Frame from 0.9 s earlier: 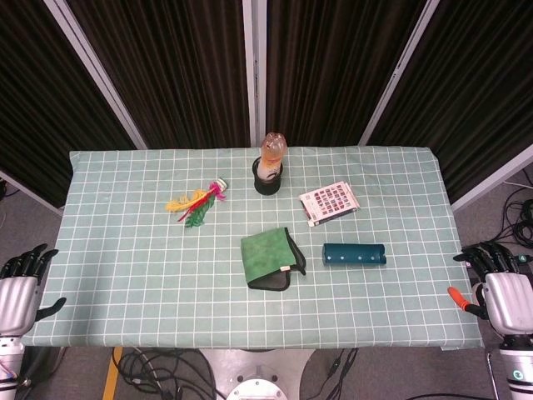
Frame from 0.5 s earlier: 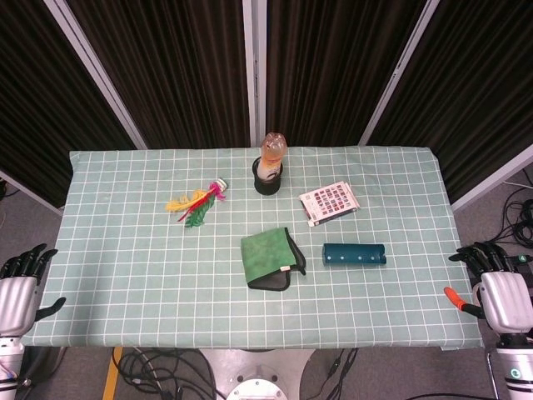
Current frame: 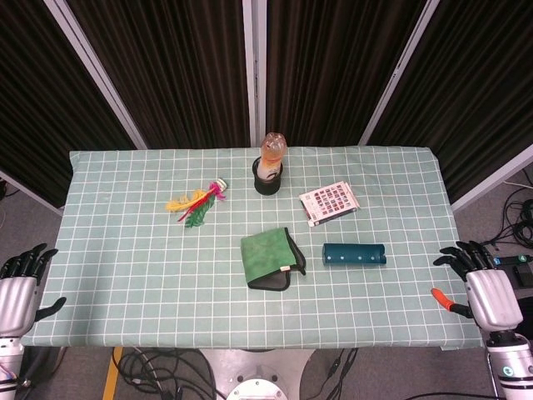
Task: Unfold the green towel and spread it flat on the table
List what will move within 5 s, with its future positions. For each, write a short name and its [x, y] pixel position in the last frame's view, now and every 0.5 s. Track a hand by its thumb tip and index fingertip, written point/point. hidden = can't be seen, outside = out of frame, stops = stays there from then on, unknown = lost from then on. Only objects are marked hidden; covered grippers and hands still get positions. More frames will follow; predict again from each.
green towel: [271, 259] [271, 259] [271, 259] [271, 259] [271, 259] [270, 260] [267, 258] [254, 244] [239, 231] [234, 232] [234, 234]
left robot hand: [65, 298]/[57, 250] [67, 298]/[60, 249] [67, 297]/[59, 248] [65, 298]/[57, 250] [67, 297]/[59, 249] [77, 291]/[70, 243] [120, 266]/[113, 227] [167, 253]/[163, 218] [195, 248]/[189, 214] [207, 257]/[202, 223] [211, 264]/[208, 231]
right robot hand: [432, 290]/[434, 263] [364, 280]/[359, 258] [313, 273]/[305, 248] [297, 267]/[287, 251] [291, 260]/[285, 251] [281, 253]/[275, 246] [263, 234]/[258, 227] [250, 211]/[245, 204] [238, 199]/[233, 190] [230, 200]/[226, 191] [228, 200]/[224, 191]

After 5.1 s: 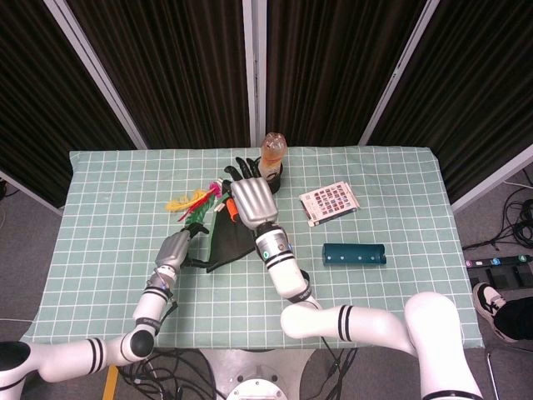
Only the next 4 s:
green towel: [234, 234] [236, 234] [238, 233] [226, 199] [227, 216] [237, 242] [242, 258] [250, 279] [250, 279]
left robot hand: [212, 264]/[208, 233] [200, 261]/[202, 248] [191, 248]/[189, 240] [173, 197]/[169, 190] [177, 227]/[173, 221] [184, 273]/[179, 268] [187, 297]/[182, 292] [194, 309]/[206, 271] [165, 273]/[166, 231]
right robot hand: [229, 200]/[225, 191] [240, 207]/[236, 199] [257, 209]/[252, 202] [263, 184]/[255, 176] [275, 214]/[268, 206] [286, 253]/[279, 245] [295, 274]/[288, 266] [291, 308]/[278, 265] [326, 281]/[309, 237]

